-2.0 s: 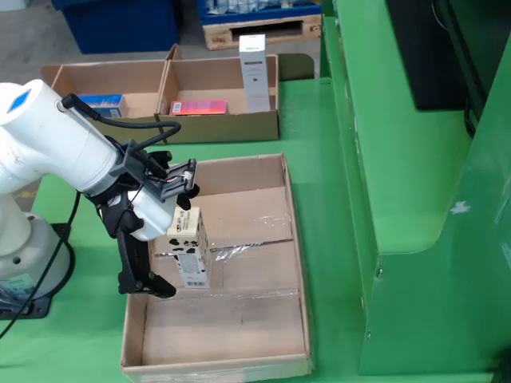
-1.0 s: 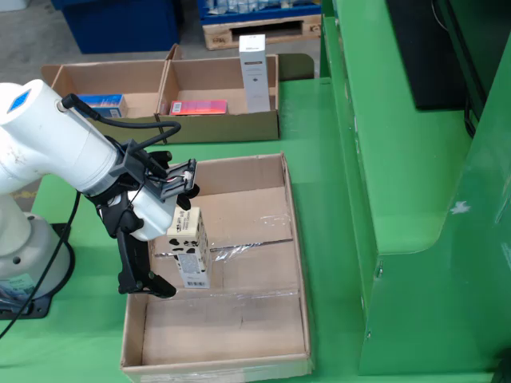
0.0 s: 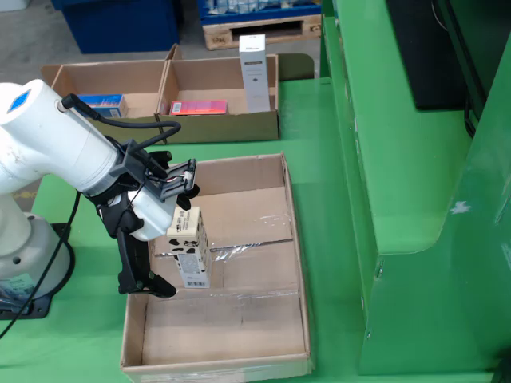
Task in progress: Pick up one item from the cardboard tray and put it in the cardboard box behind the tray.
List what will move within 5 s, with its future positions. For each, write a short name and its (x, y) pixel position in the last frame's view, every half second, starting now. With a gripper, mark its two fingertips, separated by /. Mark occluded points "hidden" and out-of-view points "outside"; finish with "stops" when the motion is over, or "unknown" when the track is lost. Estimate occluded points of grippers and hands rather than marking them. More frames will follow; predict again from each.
robot's right gripper: (186, 205)/(177, 282) (186, 205)/(177, 282) (186, 205)/(177, 282) (186, 205)/(177, 282) (186, 205)/(177, 282) (180, 197)/(168, 271) (172, 183)/(155, 252) (175, 162)/(160, 225) (172, 140)/(167, 197) (176, 143)/(169, 199) (180, 145)/(174, 204)

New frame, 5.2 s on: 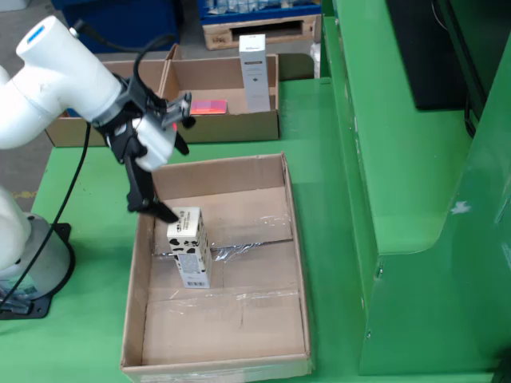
robot's right gripper: (180, 151)/(173, 213) (180, 172)/(173, 238) (185, 179)/(174, 247) (185, 177)/(173, 244) (189, 181)/(178, 247) (191, 194)/(183, 257) (191, 196)/(184, 258) (191, 196)/(184, 258) (194, 206)/(189, 255) (196, 220)/(193, 248) (196, 222)/(193, 246)

